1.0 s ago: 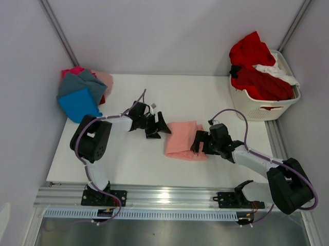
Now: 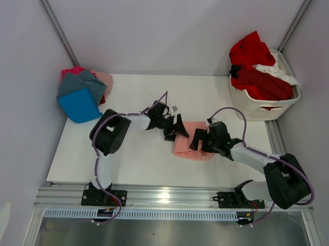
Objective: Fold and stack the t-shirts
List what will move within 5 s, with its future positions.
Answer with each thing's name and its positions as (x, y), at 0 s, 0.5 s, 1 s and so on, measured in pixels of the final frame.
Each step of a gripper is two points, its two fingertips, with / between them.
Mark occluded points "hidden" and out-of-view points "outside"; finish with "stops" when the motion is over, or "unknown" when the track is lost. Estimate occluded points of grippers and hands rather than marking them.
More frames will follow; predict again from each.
salmon pink t-shirt: (193, 141) (193, 140) (186, 136) (141, 90) (121, 79) (85, 75) (81, 83) (81, 84) (83, 84) (84, 85) (85, 86)
robot's left gripper: (180, 142)/(189, 137) (186, 141)/(186, 141) (176, 130)/(176, 130) (138, 89)/(138, 89) (118, 76)/(118, 76) (83, 76)/(83, 76) (77, 93)/(77, 93) (82, 101)/(80, 92) (86, 96)/(85, 84) (91, 95)/(97, 84) (125, 91)/(140, 91)
robot's right gripper: (190, 146)/(204, 148) (191, 147)/(206, 149) (192, 142)/(206, 143) (191, 142)/(205, 143) (189, 144)/(203, 144) (186, 144)/(200, 145) (184, 145)/(198, 145) (184, 144)/(199, 145) (185, 144)/(199, 144) (182, 133)/(196, 133) (192, 128)/(208, 128)

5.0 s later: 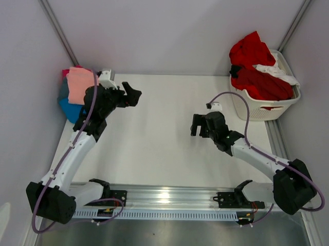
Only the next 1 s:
robot's left gripper: (125, 91)/(140, 91) (121, 98)/(139, 101) (122, 101)/(140, 104)
robot's right gripper: (192, 128)/(208, 128) (203, 120)/(221, 121) (201, 118)/(220, 118)

